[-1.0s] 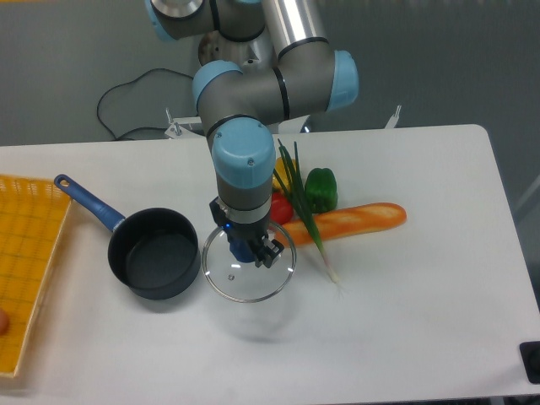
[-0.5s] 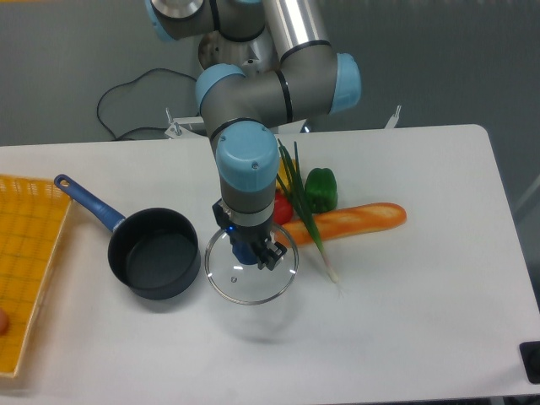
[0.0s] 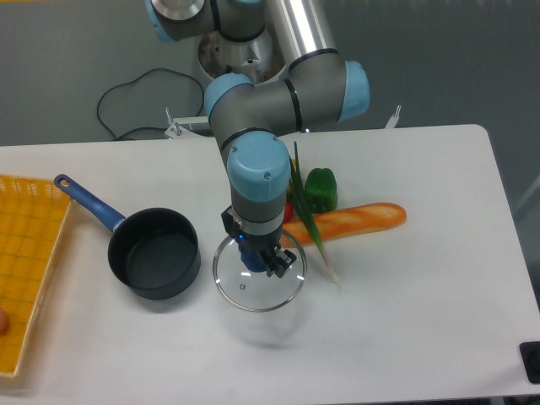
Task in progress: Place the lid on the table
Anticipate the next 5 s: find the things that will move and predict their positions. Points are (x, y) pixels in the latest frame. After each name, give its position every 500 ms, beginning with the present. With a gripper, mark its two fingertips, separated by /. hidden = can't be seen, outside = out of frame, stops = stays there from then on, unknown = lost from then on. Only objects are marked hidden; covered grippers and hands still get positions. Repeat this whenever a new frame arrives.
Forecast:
glass lid with blue knob: (259, 270) (266, 279) (269, 291) (268, 297) (268, 304) (267, 308) (266, 310) stops
gripper: (267, 268)/(251, 254) (274, 279)/(258, 264) (277, 291)/(261, 277) (275, 301)/(259, 286) (276, 304)/(260, 290) (276, 307)/(260, 293) (275, 308)/(260, 294) stops

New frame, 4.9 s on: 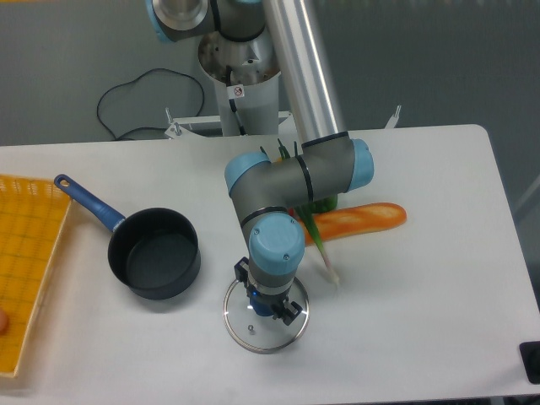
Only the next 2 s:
gripper: (273, 311)/(258, 297) (274, 312)/(257, 296) (276, 314)/(256, 294) (283, 319)/(251, 288) (280, 305)/(247, 274)

